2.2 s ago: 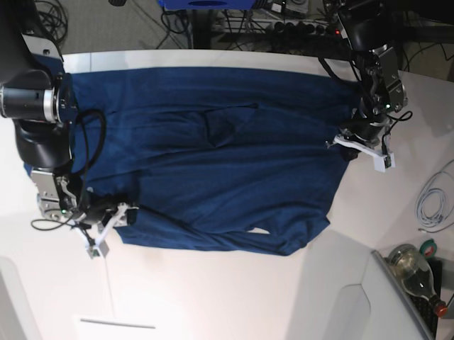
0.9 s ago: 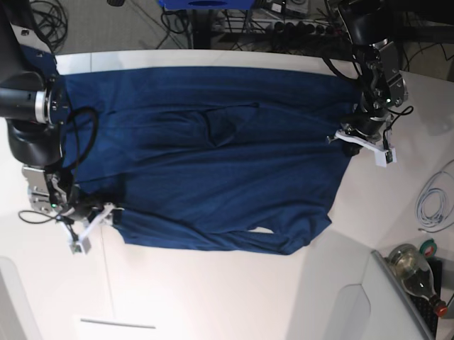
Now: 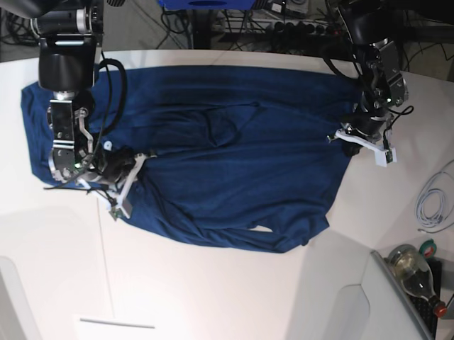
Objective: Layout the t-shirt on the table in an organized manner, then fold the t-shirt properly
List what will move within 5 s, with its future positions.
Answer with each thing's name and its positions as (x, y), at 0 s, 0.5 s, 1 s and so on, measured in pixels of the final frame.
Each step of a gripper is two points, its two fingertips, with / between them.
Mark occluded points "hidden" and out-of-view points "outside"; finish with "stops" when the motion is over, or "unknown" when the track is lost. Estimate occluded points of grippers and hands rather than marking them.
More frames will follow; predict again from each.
dark blue t-shirt: (199, 153) (199, 153) (195, 153) (184, 153) (190, 148) stops
robot's left gripper: (347, 146)/(347, 146) (347, 146)/(347, 146) (347, 145)/(347, 145) (348, 145)/(348, 145) (354, 142)/(354, 142) (353, 143)/(353, 143) (357, 142)/(357, 142) (358, 142)/(358, 142) (361, 141)/(361, 141) (361, 185)/(361, 186) (331, 197)/(331, 197)
robot's right gripper: (139, 182)/(135, 183) (144, 220)/(118, 222) (118, 229)/(116, 229) (81, 256)/(79, 256) (120, 228)/(101, 235) (140, 219)/(138, 220) (116, 247)/(116, 247) (72, 269)/(72, 269) (76, 259)/(56, 257) (61, 208)/(61, 208) (45, 180)/(44, 180)

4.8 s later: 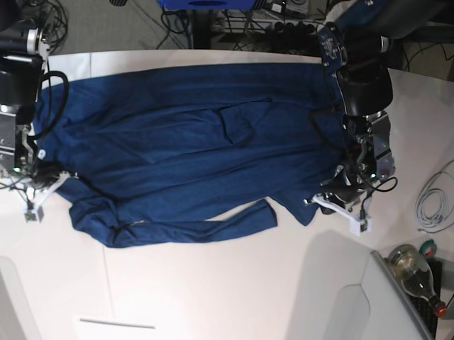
robot's left gripper: (326, 210)/(326, 210) (351, 196)/(351, 196) (370, 220)/(369, 220) (372, 190)/(372, 190) (375, 190)/(375, 190) (371, 205)/(371, 205) (368, 212)/(344, 221) (357, 208)/(342, 214) (344, 209)/(344, 209) (364, 215)/(364, 215) (321, 199)/(321, 199)
robot's right gripper: (52, 192)/(52, 192) (33, 170)/(33, 170) (26, 189)/(25, 189) (71, 186)/(51, 190) (66, 184)/(66, 184) (62, 198)/(61, 198) stops

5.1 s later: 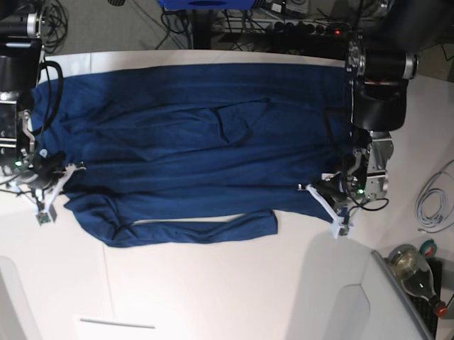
dark blue t-shirt: (196, 147) (196, 146) (196, 145) (196, 145) (196, 145) (197, 146) (203, 152) (204, 152) (203, 151) stops
robot's left gripper: (324, 196)/(324, 196) (325, 177)/(324, 177) (361, 206)/(350, 207) (370, 199)/(347, 202) (359, 201)/(334, 202) (345, 203)/(344, 203) (350, 235)/(348, 235) (361, 238)/(360, 238) (351, 216)/(350, 216) (349, 219)/(348, 219) (346, 226)/(345, 226)
robot's right gripper: (63, 196)/(63, 196) (64, 193)/(63, 193) (64, 190)/(63, 190) (64, 198)/(63, 198) (64, 198)/(63, 198) (64, 198)/(63, 198) (62, 215)/(61, 215) (64, 196)/(64, 196) (59, 179)/(41, 181) (54, 145)/(54, 145) (45, 121)/(44, 121)

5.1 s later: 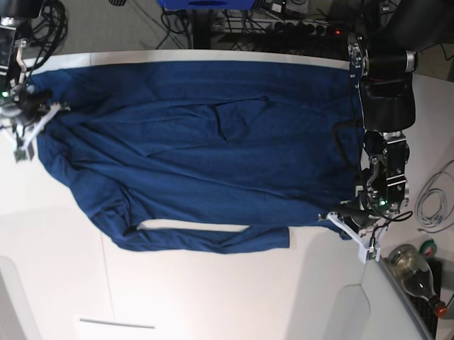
dark blue t-shirt: (203, 149) (203, 149) (203, 149) (203, 149) (202, 150) (202, 152) (200, 153) (200, 153) (198, 147) (194, 136) (193, 129)
robot's left gripper: (346, 229)/(345, 229) (343, 232)/(342, 232) (345, 225)/(344, 225) (345, 225)/(344, 225) (345, 225)/(344, 225) (348, 230)/(347, 231) (354, 242)/(353, 242) (365, 231)/(364, 231) (365, 209)/(364, 209) (362, 180)/(360, 181) (376, 155)/(375, 155)
robot's right gripper: (43, 135)/(42, 135) (68, 233)/(49, 232) (78, 210)/(60, 207) (85, 208)/(72, 206) (72, 216)/(72, 216) (75, 231)/(74, 231) (60, 232)/(60, 232) (57, 231)/(56, 232) (56, 217)/(56, 217) (44, 193)/(43, 193) (46, 158)/(46, 159)

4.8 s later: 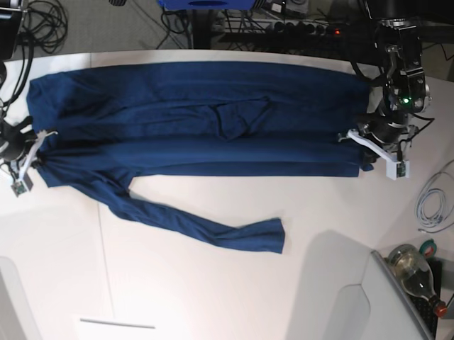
robot's left gripper: (366, 159)/(365, 159) (373, 141)/(371, 141) (359, 134)/(358, 134) (365, 134)/(358, 135) (424, 130)/(399, 140) (423, 117)/(423, 117) (421, 114)/(420, 114) (418, 109)/(418, 109) (420, 120)/(420, 120) (416, 119)/(416, 120) (416, 113)/(416, 113)
robot's right gripper: (41, 170)/(40, 170) (51, 143)/(51, 143) (46, 143)/(45, 143) (52, 145)/(35, 150) (65, 209)/(45, 217) (147, 230)/(129, 233) (134, 216)/(125, 217) (123, 217)/(123, 217) (140, 161)/(140, 161) (152, 189)/(131, 196) (196, 216)/(179, 219)

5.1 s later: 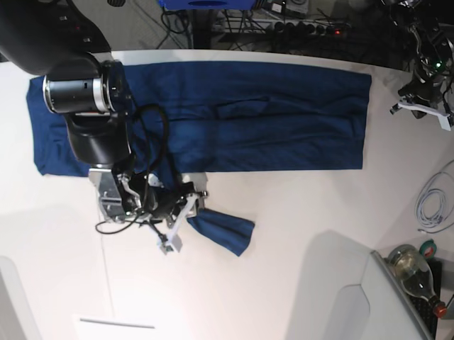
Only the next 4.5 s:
robot's left gripper: (416, 114)/(416, 114) (431, 119)/(431, 119) (430, 114)/(430, 114) (442, 85)/(442, 85) (434, 75)/(434, 75) (447, 67)/(447, 67) (446, 63)/(446, 64) (447, 66)/(447, 66) (444, 67)/(444, 67) (430, 72)/(430, 72)
robot's right gripper: (199, 212)/(183, 214) (209, 187)/(208, 187) (252, 134)/(238, 147) (222, 193)/(203, 199) (213, 193)/(212, 193) (208, 193)/(185, 196) (199, 192)/(199, 192) (275, 166)/(275, 167) (331, 137)/(330, 137) (360, 153)/(359, 154)

